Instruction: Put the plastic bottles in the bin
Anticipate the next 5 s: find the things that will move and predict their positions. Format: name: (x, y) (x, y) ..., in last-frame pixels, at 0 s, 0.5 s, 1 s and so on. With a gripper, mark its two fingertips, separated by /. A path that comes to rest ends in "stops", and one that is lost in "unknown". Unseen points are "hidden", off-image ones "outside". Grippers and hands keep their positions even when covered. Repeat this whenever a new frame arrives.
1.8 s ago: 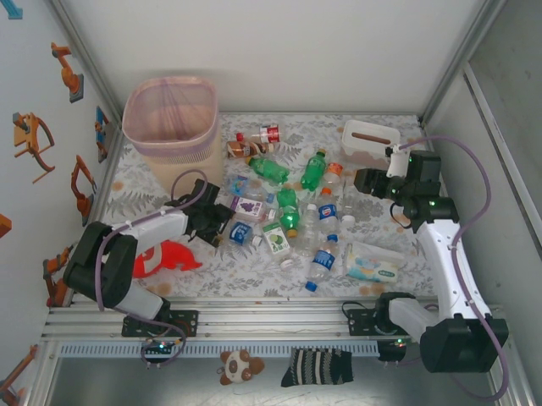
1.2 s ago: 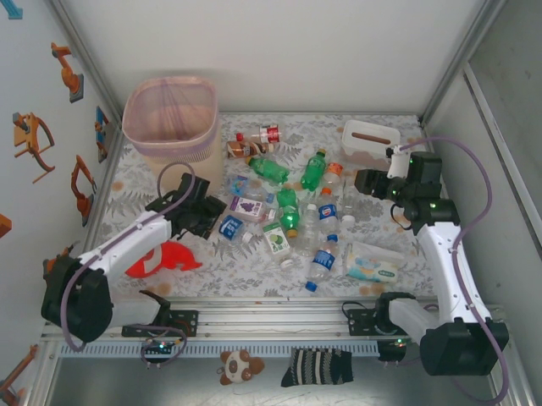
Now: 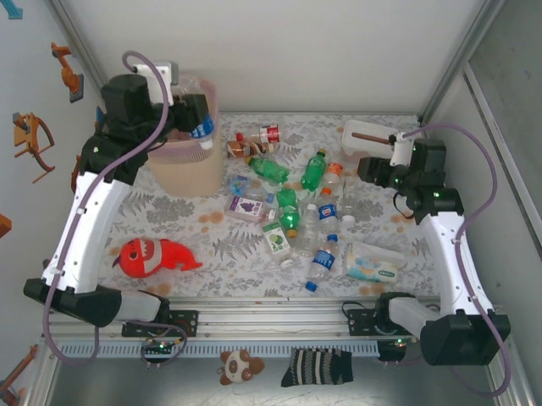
square clear bottle with green and white label: (349, 201) (349, 201) (349, 201) (349, 201) (349, 201) (349, 201) (349, 201) (349, 201) (351, 199) (352, 197) (342, 177)
robot's left gripper: (186, 96)/(204, 98) (167, 71)/(187, 75) (182, 101)/(198, 105) (193, 136)/(207, 140) (194, 146)/(209, 148) (189, 132)/(208, 134) (185, 129)/(205, 131) (182, 131)/(202, 131) (178, 128)/(199, 129) (176, 125)/(197, 126) (185, 123)/(203, 127)
robot's right gripper: (361, 163)/(380, 165) (363, 156)/(382, 157) (364, 156)/(384, 158) (364, 157)/(384, 159) (363, 157)/(383, 160) (358, 163)/(377, 166) (352, 177)/(369, 181) (344, 178)/(359, 182) (342, 183)/(356, 186) (346, 180)/(356, 182) (350, 149)/(361, 151)

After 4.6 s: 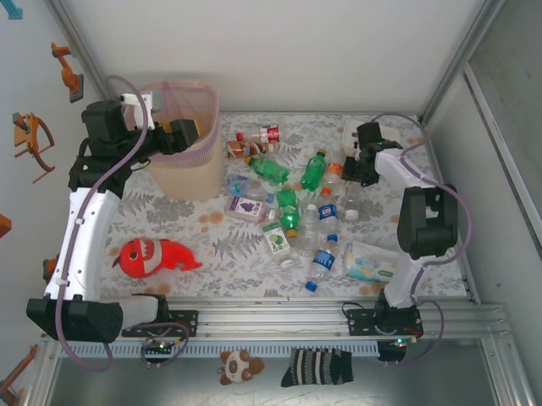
square clear bottle with green and white label: (352, 196) (341, 174) (329, 153) (314, 147) (297, 151) (287, 154) (284, 153) (257, 117) (188, 85) (163, 103) (164, 120)
robot's left gripper: (177, 125)/(197, 126) (187, 121)/(204, 126) (213, 113)/(225, 128) (252, 122)/(256, 149) (280, 137)/(279, 168) (287, 153)/(284, 170) (284, 155)/(282, 170) (257, 121)/(263, 132) (178, 80)/(191, 85) (155, 103)/(167, 105) (161, 133)/(171, 134)
robot's right gripper: (347, 176)/(358, 178) (347, 144)/(358, 145) (332, 125)/(342, 122) (306, 138)/(311, 128) (293, 150)/(295, 134) (290, 149)/(292, 133) (292, 159)/(296, 130) (306, 164)/(317, 133) (304, 163)/(316, 135) stops

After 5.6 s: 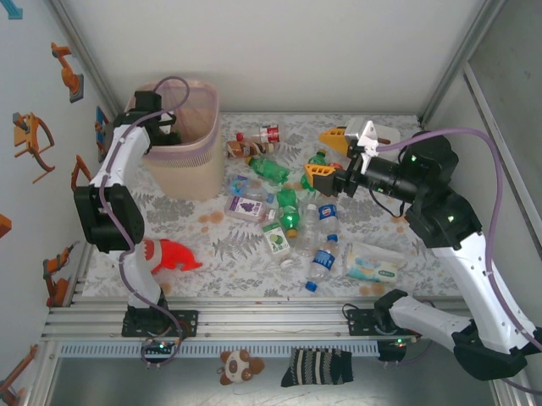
clear bottle with blue label and blue cap: (321, 265) (321, 265) (321, 265) (321, 265) (321, 265) (321, 265) (321, 265) (322, 265) (317, 263) (322, 247) (326, 219)
robot's left gripper: (167, 151)/(176, 151) (168, 149)/(184, 149) (169, 138)/(188, 138) (169, 125)/(189, 125) (166, 112)/(187, 114) (166, 114)/(187, 116) (171, 121)/(191, 123) (173, 123)/(192, 124) (173, 122)/(191, 123) (175, 127)/(193, 128) (201, 132)/(215, 139)
robot's right gripper: (305, 166)/(319, 140) (305, 166)/(319, 140) (306, 164)/(321, 140) (305, 156)/(325, 144) (315, 171)/(336, 169) (316, 219)/(335, 224) (323, 243)/(340, 252) (319, 242)/(336, 252) (314, 241)/(330, 250) (321, 233)/(337, 240) (322, 194)/(339, 197)

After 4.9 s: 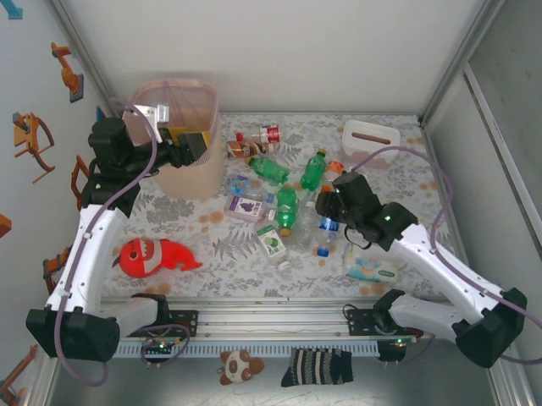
clear bottle with blue label and blue cap: (328, 228) (318, 184) (300, 167) (293, 167) (293, 167) (272, 149) (251, 131) (211, 102) (177, 86) (174, 103) (183, 122)
robot's left gripper: (194, 131)/(209, 137) (238, 140)/(247, 158) (278, 151)/(281, 177) (297, 162)/(293, 187) (297, 166)/(293, 184) (291, 166)/(289, 183) (253, 132)/(263, 143) (203, 97)/(218, 97) (169, 89)/(180, 78) (168, 112)/(173, 99) (184, 137)/(187, 122)
robot's right gripper: (322, 201)/(340, 205) (314, 159)/(331, 158) (298, 147)/(311, 139) (293, 150)/(301, 137) (293, 150)/(301, 137) (298, 154)/(309, 135) (310, 156)/(325, 139) (310, 155)/(327, 140) (314, 156)/(331, 142) (318, 157)/(336, 144) (318, 160)/(336, 147)

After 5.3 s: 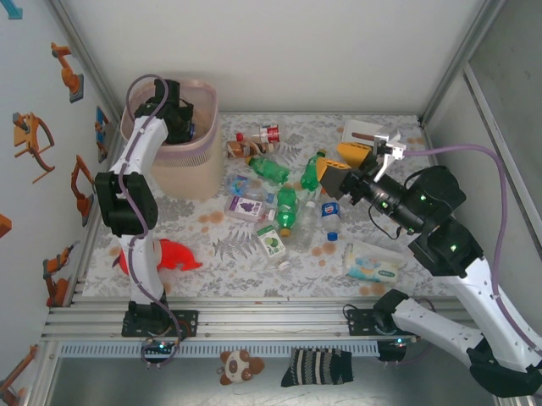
clear bottle with blue label and blue cap: (181, 127) (194, 129) (194, 129) (194, 129) (194, 129) (194, 129) (194, 128) (195, 124) stops
robot's left gripper: (185, 140)/(189, 120) (183, 134)/(186, 109) (173, 124)/(175, 97) (162, 121)/(169, 96) (167, 126)/(180, 108) (166, 136)/(181, 121) (168, 137)/(183, 123) (178, 131)/(193, 119) (175, 140)/(191, 126) (171, 148)/(188, 134) (167, 147)/(185, 133)
robot's right gripper: (320, 160)/(337, 148) (320, 159)/(338, 147) (318, 160)/(337, 150) (309, 144)/(335, 142) (297, 150)/(319, 145) (289, 153)/(298, 134) (284, 151)/(286, 128) (279, 142)/(280, 119) (277, 141)/(277, 124) (277, 141)/(277, 128) (278, 146)/(279, 133)

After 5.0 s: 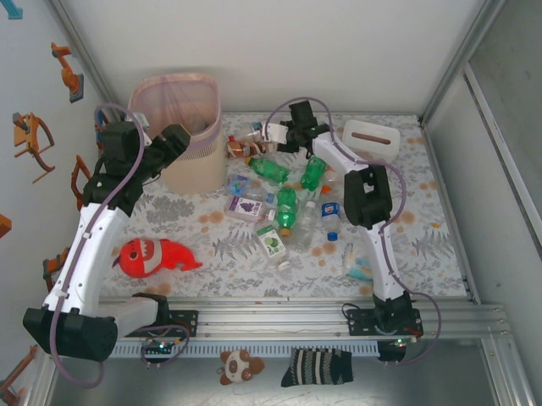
clear bottle with red label and red cap: (254, 133) (254, 134) (255, 135) (255, 135) (255, 134) (255, 133) (256, 129) (261, 114) (273, 129) (272, 150) (272, 170)
robot's left gripper: (167, 147)/(185, 133) (166, 148)/(186, 138) (163, 149)/(184, 139) (166, 150)/(186, 141) (166, 152)/(187, 143) (167, 152)/(187, 143) (165, 152)/(186, 142) (166, 147)/(188, 139) (194, 130)/(213, 143) (241, 153)/(248, 179) (265, 171)/(268, 200)
robot's right gripper: (278, 144)/(279, 132) (271, 129)/(284, 127) (264, 111)/(283, 120) (265, 120)/(281, 131) (262, 123)/(276, 134) (258, 129)/(269, 139) (263, 126)/(270, 135) (271, 107)/(278, 115) (286, 129)/(295, 124) (289, 179)/(291, 162) (287, 193)/(286, 174)

